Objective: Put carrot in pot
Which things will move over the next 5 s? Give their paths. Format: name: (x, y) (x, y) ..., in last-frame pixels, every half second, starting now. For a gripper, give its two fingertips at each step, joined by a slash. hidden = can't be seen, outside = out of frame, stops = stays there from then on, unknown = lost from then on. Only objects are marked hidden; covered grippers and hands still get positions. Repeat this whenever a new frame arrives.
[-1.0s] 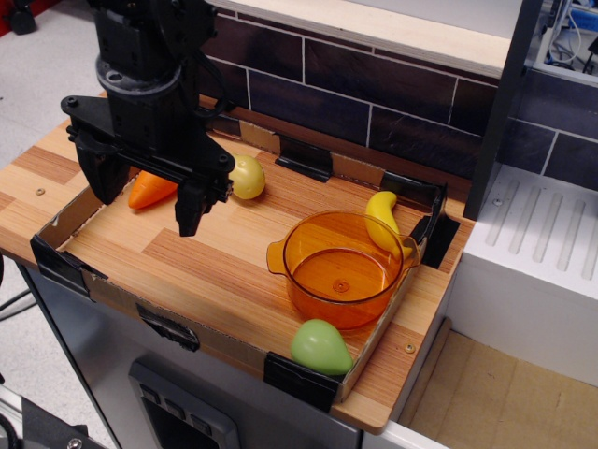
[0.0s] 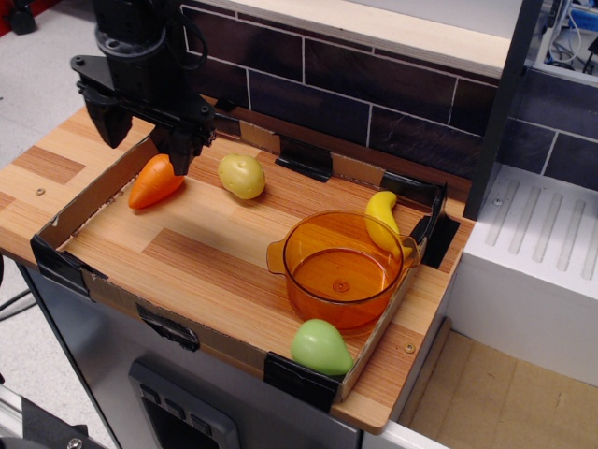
orange toy carrot: (156, 181) (156, 181) (156, 181) (155, 182) (153, 185) (148, 179) (142, 172) (234, 185) (311, 219) (325, 242) (321, 267)
black robot gripper: (113, 146)/(180, 174) (121, 150)/(177, 182) (126, 159)/(175, 195) (130, 172)/(177, 206) (132, 183)/(177, 216) (129, 180)/(173, 208) (127, 176)/(170, 199) (214, 191)/(264, 214) (287, 226)/(340, 250) (299, 224)/(361, 251) (292, 209)/(368, 239)

